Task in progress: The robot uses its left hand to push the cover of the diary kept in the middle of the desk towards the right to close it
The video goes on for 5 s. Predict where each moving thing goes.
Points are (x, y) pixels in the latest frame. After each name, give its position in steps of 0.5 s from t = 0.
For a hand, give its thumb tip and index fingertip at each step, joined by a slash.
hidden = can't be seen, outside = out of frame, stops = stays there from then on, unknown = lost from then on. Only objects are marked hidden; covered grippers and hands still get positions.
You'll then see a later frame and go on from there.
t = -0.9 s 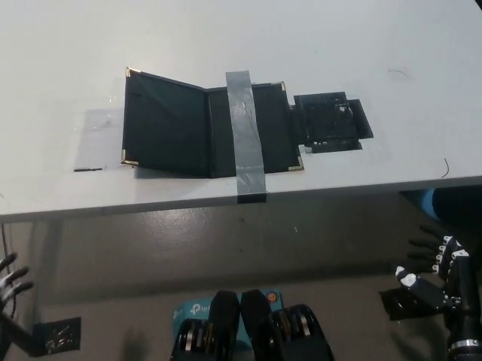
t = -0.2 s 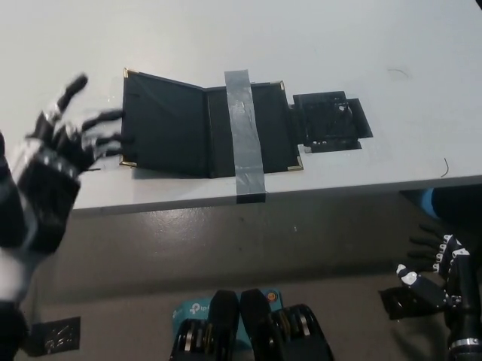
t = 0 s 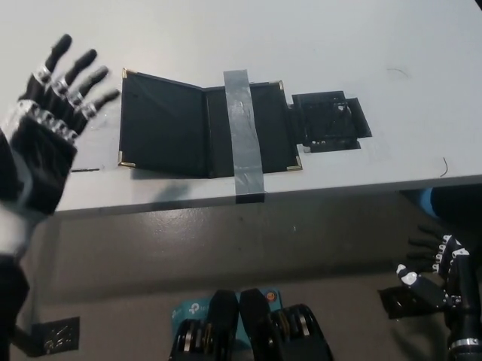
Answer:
black diary with gold corners: (208, 127) (208, 127) (208, 127) (208, 131) (208, 129) (208, 129) (212, 128) (216, 123) (242, 121) (252, 125) (252, 126)
left hand: (0, 128)/(68, 37) (0, 84)/(15, 57) (11, 101)/(67, 104) (40, 116)/(90, 122) (23, 114)/(73, 120) (24, 118)/(72, 124) (69, 128)/(113, 134) (110, 125)/(149, 133) (200, 82)/(234, 96) (261, 113)/(259, 115) (292, 144)/(273, 121)
right hand: (392, 262)/(419, 227) (392, 264)/(421, 228) (392, 262)/(419, 228) (392, 258)/(423, 222) (392, 258)/(419, 224) (392, 254)/(420, 221) (393, 249)/(420, 215) (394, 246)/(421, 213) (394, 247)/(420, 213) (391, 250)/(420, 216) (391, 253)/(416, 220)

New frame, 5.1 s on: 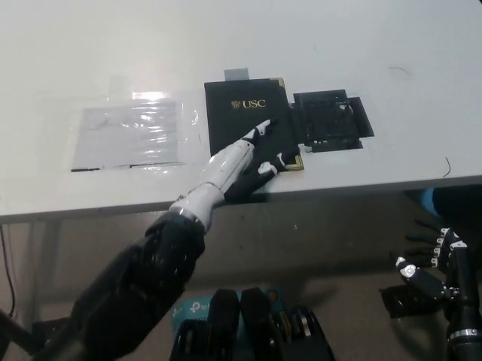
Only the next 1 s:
left hand: (297, 150)/(276, 120) (145, 207)/(145, 153) (83, 280)/(78, 253)

